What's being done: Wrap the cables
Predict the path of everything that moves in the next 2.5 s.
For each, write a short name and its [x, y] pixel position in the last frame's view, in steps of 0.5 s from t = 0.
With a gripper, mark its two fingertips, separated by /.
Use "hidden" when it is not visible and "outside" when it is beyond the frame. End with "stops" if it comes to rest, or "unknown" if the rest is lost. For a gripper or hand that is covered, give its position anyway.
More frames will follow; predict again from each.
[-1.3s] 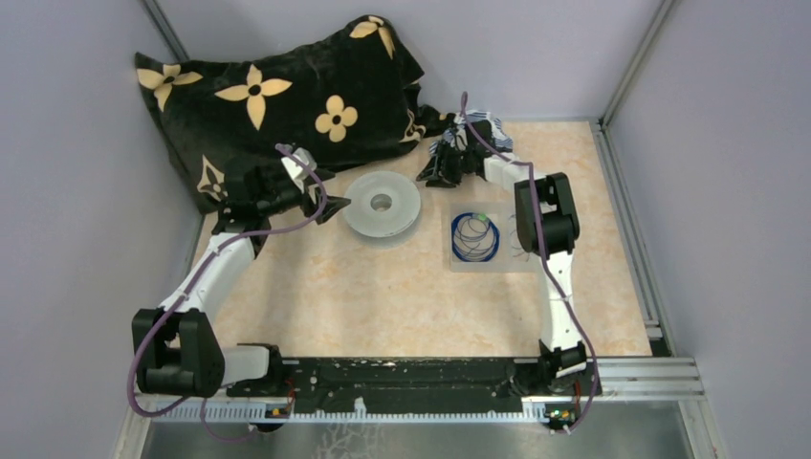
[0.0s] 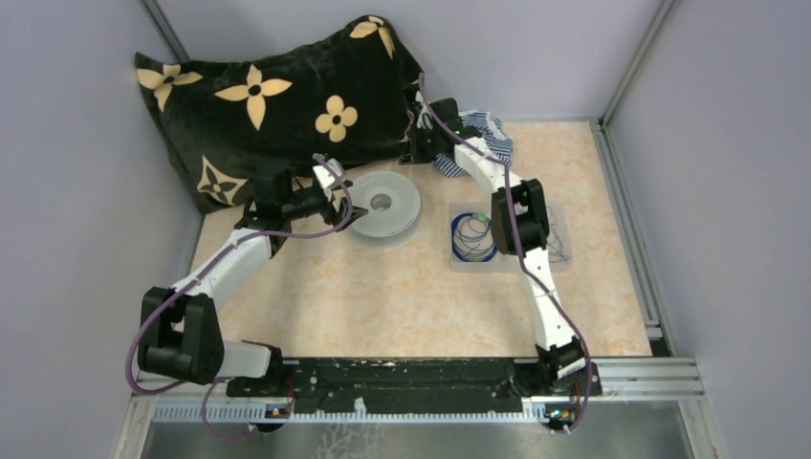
robot's left gripper: [354, 185]/[368, 210] [352, 186]/[367, 211] [351, 186]/[366, 211] [336, 177]/[359, 201] [296, 156]/[329, 169] [273, 144]/[309, 156]
robot's right gripper: [399, 164]/[399, 164] [384, 169]/[389, 169] [390, 162]/[406, 156] [431, 126]/[459, 117] [481, 149]/[517, 137] [513, 162]/[557, 152]

